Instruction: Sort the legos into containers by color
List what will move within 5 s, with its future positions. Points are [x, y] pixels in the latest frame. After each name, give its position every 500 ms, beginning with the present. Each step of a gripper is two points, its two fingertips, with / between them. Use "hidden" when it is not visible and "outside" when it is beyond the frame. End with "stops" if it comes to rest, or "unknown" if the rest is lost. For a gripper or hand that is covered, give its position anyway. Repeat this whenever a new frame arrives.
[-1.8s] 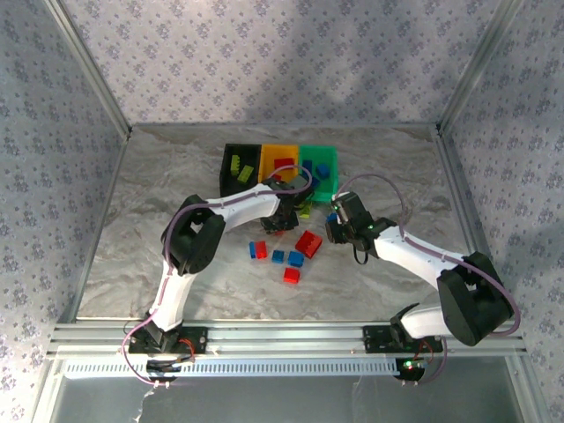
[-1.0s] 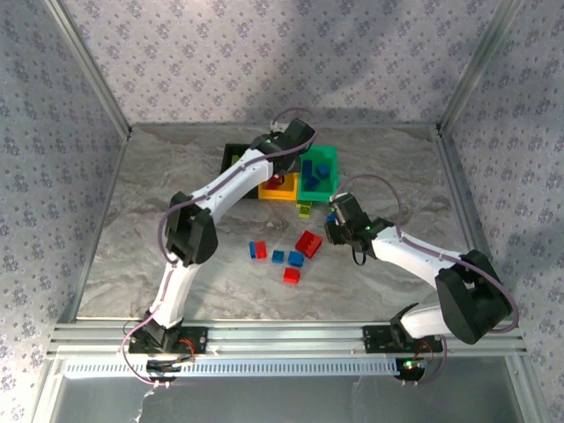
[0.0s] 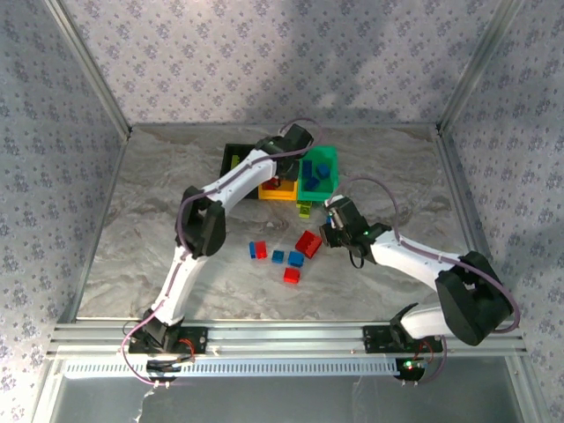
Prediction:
long red brick: [313, 246] [313, 246] [313, 246] [313, 247] [312, 247] [311, 246] hidden [284, 181] stops
robot's left gripper: [272, 169]/[287, 172] [258, 192]/[274, 193] [246, 203]/[262, 205] [237, 210]/[253, 212] [233, 214]/[249, 216] [223, 213]/[240, 213] stops
robot's right gripper: [326, 231]/[340, 226] [317, 238]/[333, 237] [306, 245]/[322, 244] [304, 245]/[321, 244] [309, 248]/[322, 248] [301, 233]/[311, 232] [274, 184]/[284, 182] [272, 179]/[287, 176] [307, 209]/[323, 207] [321, 219]/[336, 217] [323, 217]/[337, 215]

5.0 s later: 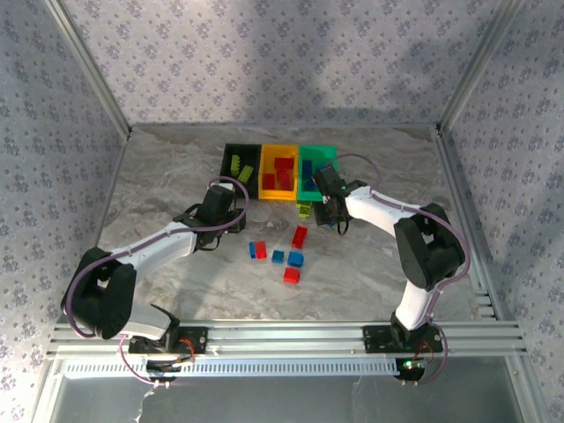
blue brick: [332, 219] hidden hidden hidden hidden hidden [309, 174] [309, 174] [309, 174] [309, 174] hidden
robot's left gripper: [223, 216]/[240, 216] [224, 215]/[240, 215] [224, 215]/[240, 215] [224, 216]/[240, 216] [225, 218]/[241, 218] [230, 225]/[246, 225] [258, 248]/[274, 253] [286, 253]/[302, 261] [287, 256]/[304, 264] [287, 259]/[301, 266] [299, 245]/[311, 251]
robot's right gripper: [323, 217]/[337, 215] [325, 219]/[339, 216] [324, 219]/[334, 217] [314, 174]/[325, 173] [310, 179]/[324, 177] [312, 213]/[327, 209] [324, 223]/[338, 220] [335, 223]/[349, 222] stops

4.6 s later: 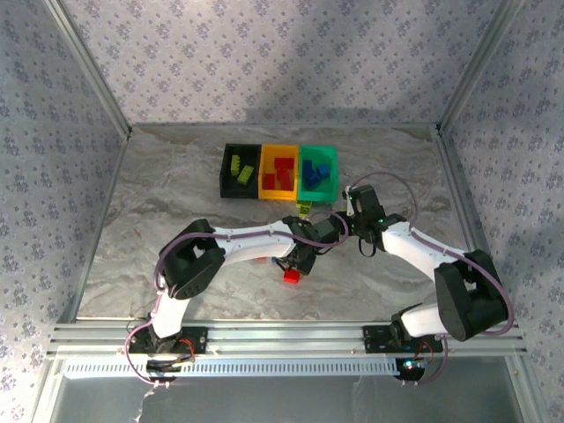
robot's left gripper: [288, 259]/[301, 265] [302, 240]/[315, 246] [313, 170]/[326, 173] [309, 166]/[324, 169] [309, 168]/[328, 172] [267, 178]/[287, 182] [231, 199]/[251, 201] [212, 208]/[231, 208] [203, 212]/[221, 209] stops
robot's right gripper: [334, 221]/[349, 221] [335, 222]/[350, 221] [338, 222]/[352, 223] [339, 220]/[353, 221] [345, 220]/[360, 222] [343, 219]/[357, 220] [336, 212]/[347, 212] [332, 216]/[338, 215] [288, 180]/[294, 179] [243, 171]/[249, 169] [236, 172]/[248, 169]

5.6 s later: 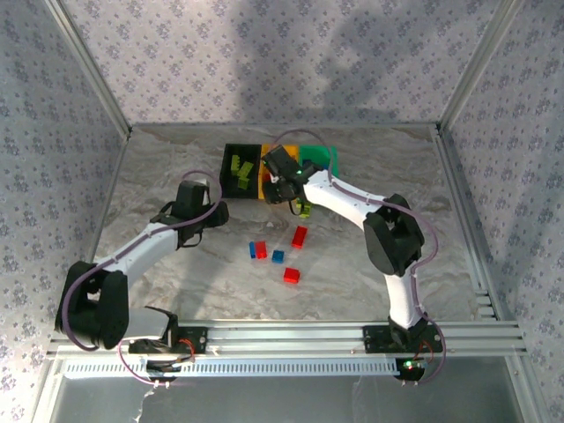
lime green brick: [243, 183] [242, 181] [241, 179] [241, 179] [241, 179] [241, 179] [241, 179] [241, 179] [235, 178] stops
lime green brick: [304, 204] [304, 203] [304, 202] hidden hidden hidden hidden hidden [235, 160] stops
green bin: [318, 174] [316, 167] [314, 162] stops
robot's right gripper: [270, 194]/[281, 191] [287, 196]/[297, 194] [287, 184]/[297, 183] [290, 204]/[307, 200] [294, 202]/[312, 200] [297, 203]/[309, 202] [276, 192]/[287, 189] [241, 168]/[254, 164] [245, 174]/[262, 170] [280, 201]/[297, 197] [296, 206]/[313, 205]

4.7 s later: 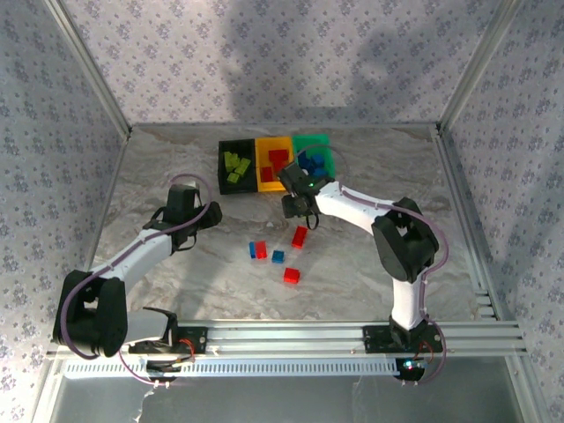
lime green brick: hidden hidden hidden [234, 197] [212, 221] [197, 238] hidden hidden hidden hidden [245, 180]
robot's left gripper: [198, 216]/[215, 210] [199, 216]/[216, 210] [199, 216]/[216, 210] [199, 215]/[216, 210] [199, 215]/[216, 210] [174, 227]/[188, 216] [155, 243]/[165, 229] [156, 241]/[166, 227] [167, 236]/[176, 223] [177, 232]/[188, 221] [211, 218]/[226, 212]
robot's right gripper: [291, 209]/[308, 205] [297, 210]/[313, 209] [293, 208]/[303, 206] [246, 168]/[257, 165] [241, 174]/[254, 170] [219, 226]/[234, 218] [188, 239]/[203, 230] [200, 235]/[206, 231] [231, 177]/[238, 175] [235, 180]/[250, 176] [281, 205]/[297, 201]

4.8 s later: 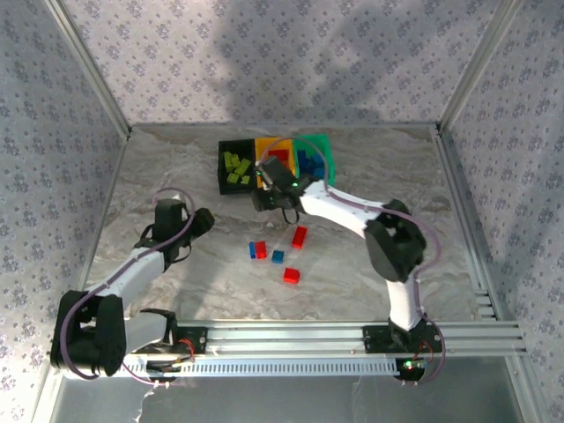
long red brick: [300, 237] [300, 237] hidden hidden hidden hidden hidden hidden [269, 159] stops
robot's left gripper: [196, 225]/[209, 216] [246, 238]/[263, 238] [287, 231]/[305, 236] [292, 243]/[303, 247] [297, 230]/[304, 232] [284, 175]/[292, 176] [275, 161]/[286, 162] [278, 177]/[296, 183] [277, 214]/[296, 221] [288, 248]/[305, 260] [285, 274]/[303, 284]
robot's right gripper: [259, 199]/[273, 195] [318, 222]/[333, 220] [340, 219]/[355, 219] [342, 219]/[357, 220] [342, 218]/[357, 219] [342, 220]/[357, 221] [341, 220]/[356, 221] [340, 222]/[355, 222] [339, 223]/[354, 224] [337, 225]/[352, 225] [335, 224]/[350, 224]

